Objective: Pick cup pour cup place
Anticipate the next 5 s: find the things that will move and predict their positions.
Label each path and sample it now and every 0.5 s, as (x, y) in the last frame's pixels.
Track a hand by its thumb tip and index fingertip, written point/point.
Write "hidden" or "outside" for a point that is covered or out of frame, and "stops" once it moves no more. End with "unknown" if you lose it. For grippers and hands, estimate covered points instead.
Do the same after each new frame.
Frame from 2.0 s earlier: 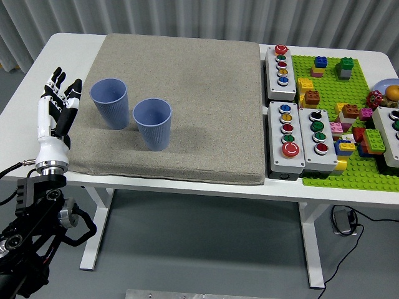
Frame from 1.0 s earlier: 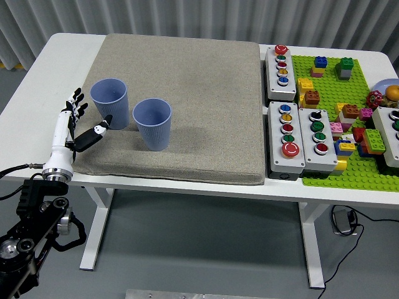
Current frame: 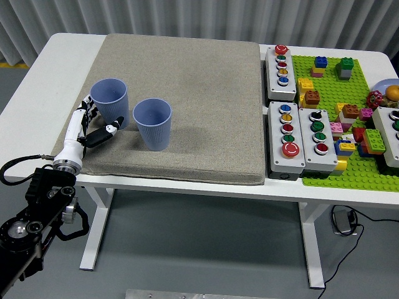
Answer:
blue ribbed cup: (112, 104) (112, 104) (113, 103) (113, 103) (113, 103) (114, 105) (113, 100) (105, 90) (110, 75) (116, 68) (114, 70)
left robot hand: (122, 118)/(95, 93) (125, 113)/(99, 87) (128, 108)/(102, 81) (128, 107)/(102, 80) (130, 106)/(106, 82) (131, 106)/(108, 85) (130, 102)/(106, 81) (123, 96)/(98, 70) (127, 90)/(109, 51) (130, 87)/(123, 45) (127, 90)/(121, 46)

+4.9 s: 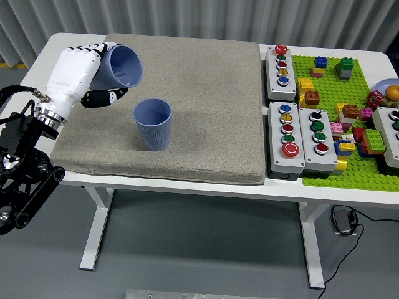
blue ribbed cup: (115, 69) (115, 74) (120, 77) (121, 76) (120, 77) (121, 77) (123, 76) (124, 75) (125, 78) (127, 82) (124, 82)
left robot hand: (127, 89)/(121, 45) (127, 95)/(123, 50) (131, 99)/(130, 53) (131, 98)/(131, 53) (128, 98)/(132, 54) (127, 98)/(132, 54) (128, 96)/(135, 53) (129, 95)/(137, 52) (130, 97)/(138, 55) (131, 102)/(140, 60) (127, 101)/(137, 60)

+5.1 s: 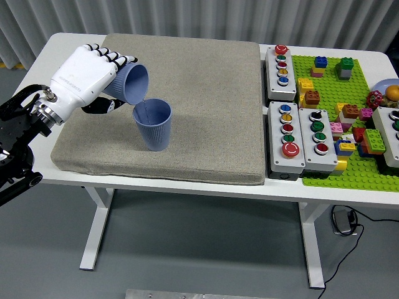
blue ribbed cup: (123, 82) (123, 85) (123, 80) (126, 83) (126, 86) (126, 78) (118, 68) (88, 55) (97, 92) (100, 107) (103, 114)
left robot hand: (127, 101)/(137, 60) (127, 103)/(137, 65) (127, 98)/(137, 59) (129, 102)/(140, 61) (129, 105)/(140, 65) (129, 97)/(139, 54) (130, 89)/(128, 42) (110, 65)/(80, 32) (117, 97)/(87, 75) (118, 109)/(91, 90) (122, 118)/(93, 98)

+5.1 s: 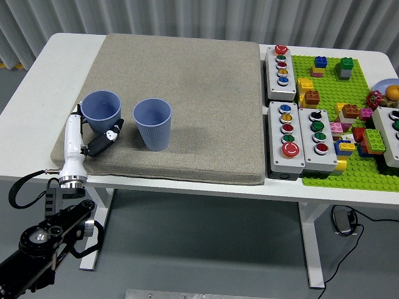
blue ribbed cup: (104, 116) (104, 119) (102, 118) (103, 117) (102, 117) (101, 117) (100, 117) (96, 118) stops
left robot hand: (122, 120)/(94, 99) (122, 123)/(94, 101) (120, 122)/(92, 100) (120, 121)/(90, 98) (121, 122)/(89, 93) (123, 124)/(86, 93) (124, 125)/(85, 93) (119, 128)/(79, 96) (115, 126)/(74, 95) (110, 119)/(68, 88) (77, 92)/(39, 71)

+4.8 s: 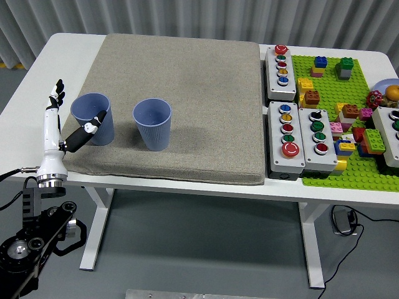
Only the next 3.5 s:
left robot hand: (105, 111)/(60, 80) (34, 64)/(7, 58) (17, 60)/(8, 59) (7, 57)/(6, 59) (1, 51)/(1, 55) (9, 55)/(7, 57) (15, 54)/(14, 52) (11, 50)/(10, 48)

